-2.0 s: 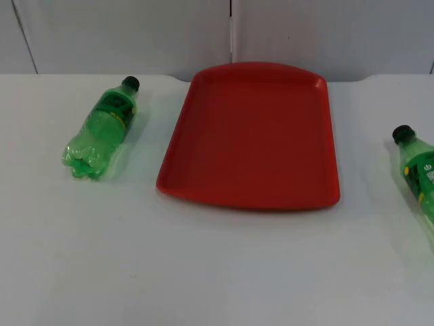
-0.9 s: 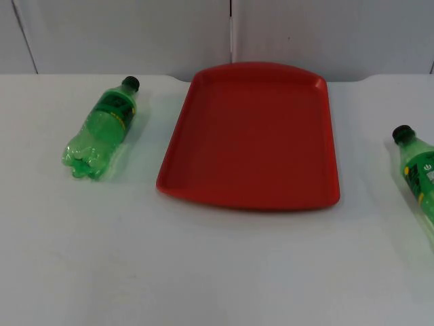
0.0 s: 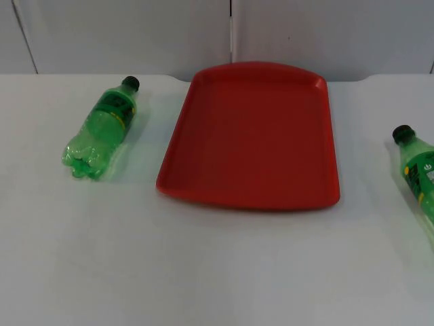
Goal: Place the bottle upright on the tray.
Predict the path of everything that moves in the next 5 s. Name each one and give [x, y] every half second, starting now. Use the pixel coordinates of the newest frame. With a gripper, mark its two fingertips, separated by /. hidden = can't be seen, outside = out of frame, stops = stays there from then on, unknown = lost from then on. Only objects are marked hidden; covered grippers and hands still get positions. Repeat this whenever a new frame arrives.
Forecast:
left gripper: outside outside outside [32, 53]/[97, 54] [81, 81]/[140, 84] [86, 108]/[143, 112] [93, 127]/[147, 133] [95, 126]/[140, 134] [96, 124]/[132, 133] outside outside

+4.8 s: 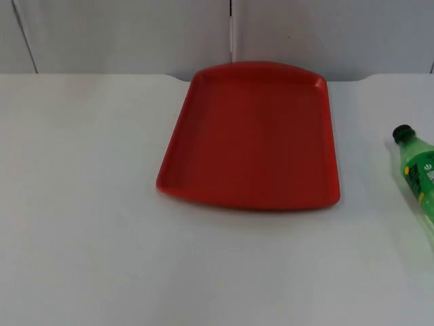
green plastic soda bottle: hidden hidden hidden hidden hidden hidden hidden [217, 24] [218, 52] [220, 63] [221, 64]
left gripper: outside outside outside outside outside outside outside [205, 4]/[239, 8] [205, 34]/[241, 38] [206, 46]/[243, 50] [205, 42]/[250, 52]

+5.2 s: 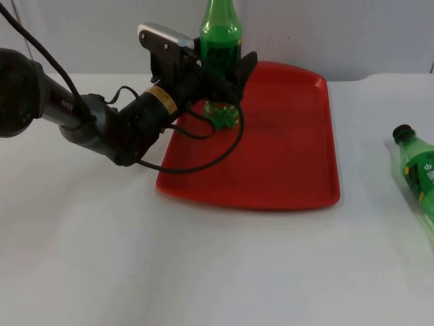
left gripper: [204, 39]/[255, 53] [208, 37]/[260, 52] [214, 43]/[266, 62] [206, 47]/[251, 67] [204, 60]/[232, 82] [183, 55]/[201, 77] outside outside outside outside outside

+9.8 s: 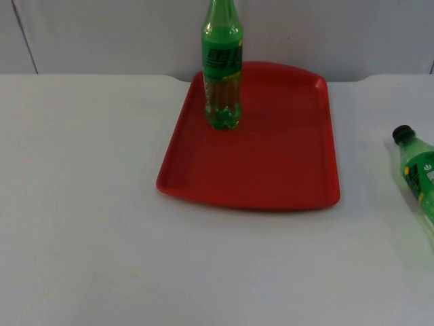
right gripper: outside outside outside outside outside outside [427, 132]/[433, 128] [415, 156]/[433, 150] [403, 180]/[433, 173] [407, 188]/[433, 182] [426, 134]/[433, 128]

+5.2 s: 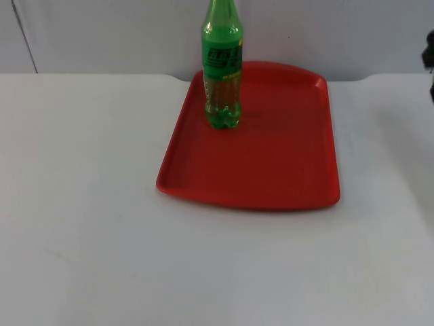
green plastic soda bottle: hidden hidden hidden hidden hidden [328, 56] [308, 62] [283, 71] [267, 84] [268, 96] [272, 98]
right gripper: [433, 99]/[433, 92] outside outside outside outside [294, 22]/[327, 10] [276, 34]/[307, 22] [254, 50]/[283, 37] [240, 70]/[268, 56] [236, 89]/[269, 69] [229, 96]/[273, 67]

